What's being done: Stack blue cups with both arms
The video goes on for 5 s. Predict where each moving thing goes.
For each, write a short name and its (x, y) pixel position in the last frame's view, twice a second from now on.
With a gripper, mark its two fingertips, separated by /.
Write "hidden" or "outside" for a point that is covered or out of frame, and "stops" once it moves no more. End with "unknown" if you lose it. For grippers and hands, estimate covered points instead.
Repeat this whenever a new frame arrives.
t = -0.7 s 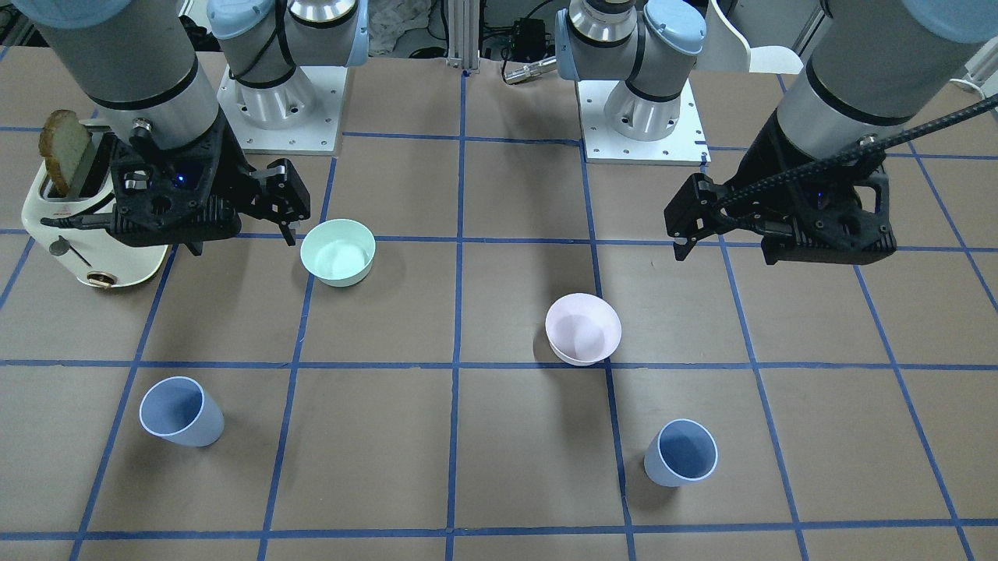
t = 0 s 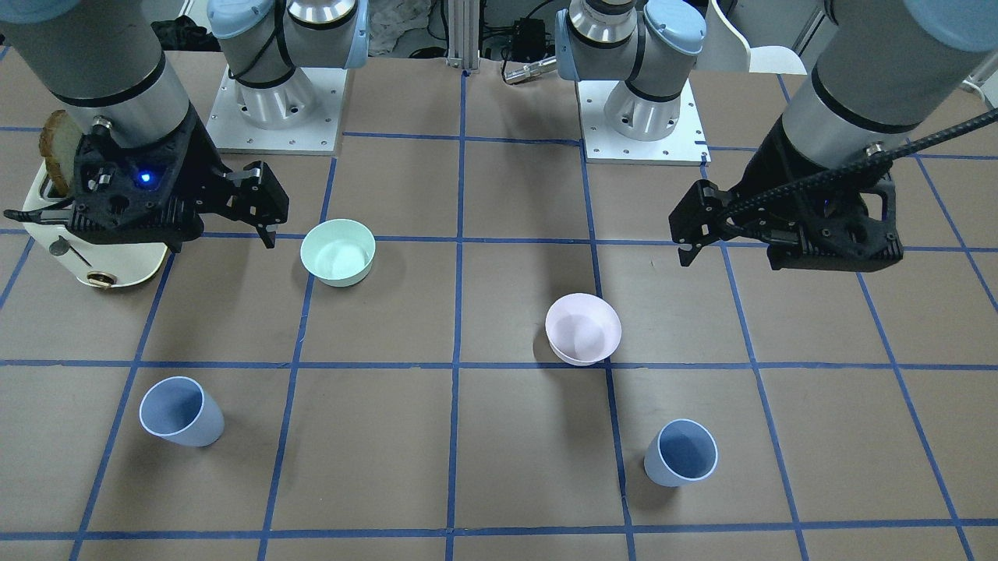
blue cup: (681, 453) (681, 453) (681, 453) (677, 453) (636, 453) (595, 453) (533, 432) (466, 405) (451, 399) stops
blue cup: (181, 411) (181, 411) (181, 411) (181, 411) (181, 411) (181, 411) (181, 411) (181, 411) (181, 411) (182, 413) (243, 401)
robot's left gripper: (766, 265)/(685, 262) (770, 367)/(690, 365) (709, 458)/(638, 452) (674, 453)/(626, 448) (656, 453)/(654, 453) (587, 443)/(584, 443) (451, 398)/(448, 398) (438, 387)/(426, 384) (511, 361)/(443, 352) (607, 298)/(527, 291) (666, 261)/(589, 257)
robot's right gripper: (270, 243)/(185, 246) (264, 241)/(177, 244) (257, 246)/(170, 249) (204, 286)/(116, 287) (122, 375)/(35, 377) (130, 409)/(52, 412) (148, 407)/(75, 411) (164, 403)/(96, 407) (173, 401)/(121, 405) (158, 410)/(151, 411) (150, 397)/(147, 397)

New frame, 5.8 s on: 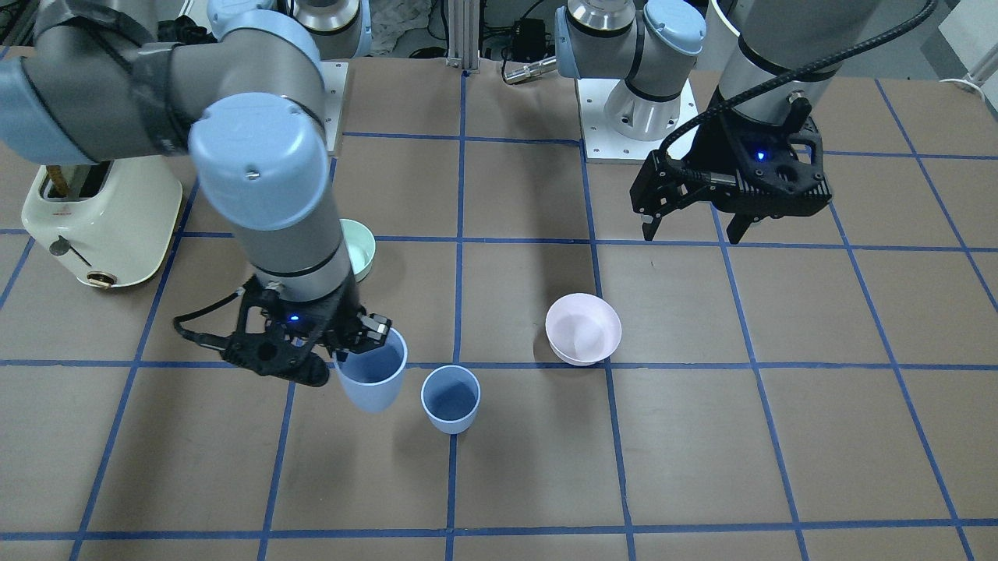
blue cup: (371, 371) (401, 372) (430, 374) (456, 376) (453, 381) (449, 386) stops
robot's right gripper: (364, 352)/(361, 351) (428, 361)/(425, 361) (427, 356)/(424, 355) (426, 357)/(422, 357) (424, 364)/(420, 363) (420, 374)/(404, 370) (420, 384)/(354, 373) (290, 365)/(202, 365) (260, 245)/(169, 252) (267, 247)/(180, 253) (256, 246)/(168, 248)

